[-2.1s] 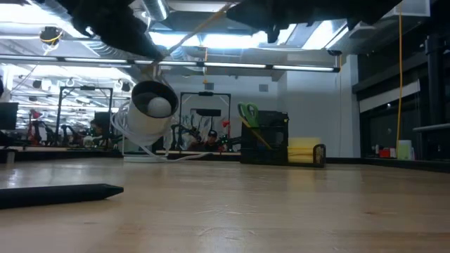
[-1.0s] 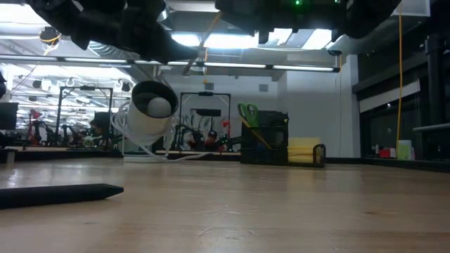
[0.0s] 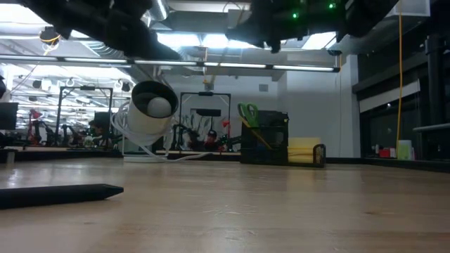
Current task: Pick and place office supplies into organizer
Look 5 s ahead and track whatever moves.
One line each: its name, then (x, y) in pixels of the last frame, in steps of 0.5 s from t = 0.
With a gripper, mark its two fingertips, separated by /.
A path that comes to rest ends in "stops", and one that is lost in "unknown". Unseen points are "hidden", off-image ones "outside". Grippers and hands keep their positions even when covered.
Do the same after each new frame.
wooden pencil: (227, 48) (248, 64) (268, 81) (275, 97) (275, 115) (273, 125) (271, 135) (276, 139) stops
robot's left gripper: (180, 59)/(178, 58) (165, 62)/(165, 62) (166, 65)/(166, 65) (168, 66)/(168, 66) (168, 66)/(168, 66) (168, 66)/(168, 66) (168, 65)/(168, 65) (164, 66)/(164, 66) (131, 83)/(131, 83) (89, 55)/(89, 55) outside
robot's right gripper: (226, 33)/(227, 34) (245, 53)/(246, 53) (268, 72)/(269, 72) (272, 86)/(273, 86) (270, 107)/(272, 107) (269, 110)/(273, 110) (260, 93)/(266, 93) (247, 69)/(251, 71) (237, 36)/(237, 36) (238, 17)/(238, 17) (256, 12)/(256, 12)

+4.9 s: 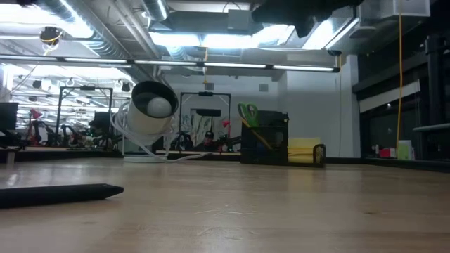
black pen: (53, 195) (53, 195) (53, 195) (53, 195) (53, 195) (59, 172) (72, 113) (86, 55) (106, 21) (134, 26) (162, 30)
robot's left gripper: (33, 9)/(33, 9) outside outside outside outside outside outside (6, 123)/(1, 123) (103, 26)/(101, 25) (146, 20)/(145, 18) (166, 20)/(165, 19)
robot's right gripper: (252, 15)/(252, 16) (265, 3)/(265, 3) (266, 32)/(266, 33) (264, 53)/(264, 53) (263, 51)/(263, 52) (262, 48)/(261, 49) (261, 47)/(261, 47) (261, 47)/(261, 47) (258, 41)/(258, 41) outside outside/(202, 2)

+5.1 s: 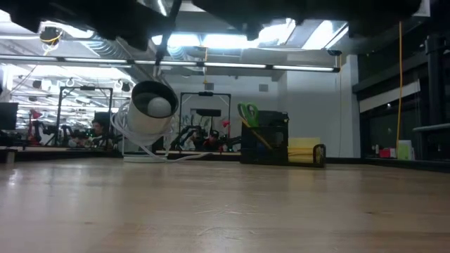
black pen: (168, 31) (181, 22) (187, 29) (197, 39) (225, 58) (254, 74) (269, 94) (279, 111) hidden hidden hidden
robot's left gripper: (172, 24)/(171, 23) (183, 27)/(182, 26) (188, 40)/(187, 38) (180, 55)/(178, 53) (165, 48)/(165, 48) (161, 49)/(161, 49) (161, 51)/(161, 51) (161, 51)/(161, 51) (161, 51)/(161, 51) (161, 51)/(161, 51) (160, 46)/(160, 46)
robot's right gripper: outside outside/(177, 7) (175, 12)/(176, 14) (181, 30)/(183, 31) (216, 49)/(217, 49) (246, 77)/(248, 77) (262, 89)/(263, 89) (270, 103)/(272, 103) (273, 107)/(275, 107) (265, 115)/(271, 116) (260, 106)/(268, 107)

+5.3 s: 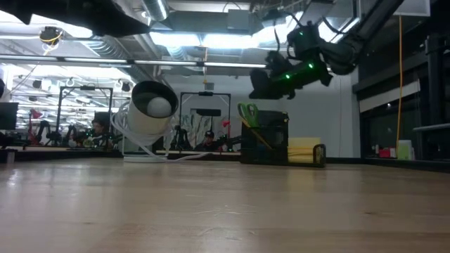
robot's left gripper: (150, 30)/(150, 30) (133, 23)/(133, 23) (130, 43)/(130, 43) (131, 55)/(131, 55) (131, 60)/(131, 60) (131, 69)/(131, 69) (131, 77)/(131, 76) stops
robot's right gripper: (251, 97)/(251, 97) (218, 60)/(218, 60) (215, 9)/(215, 9) outside (313, 0)/(313, 0) (331, 38)/(330, 38) (336, 35)/(336, 36) (345, 40)/(345, 41) (347, 52)/(345, 53) (369, 36)/(368, 37) (371, 44)/(370, 45)

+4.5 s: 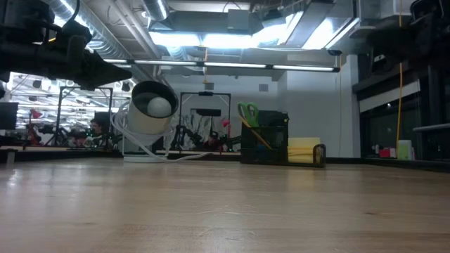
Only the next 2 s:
robot's right gripper: (369, 36)/(368, 37) (371, 44)/(370, 45) stops

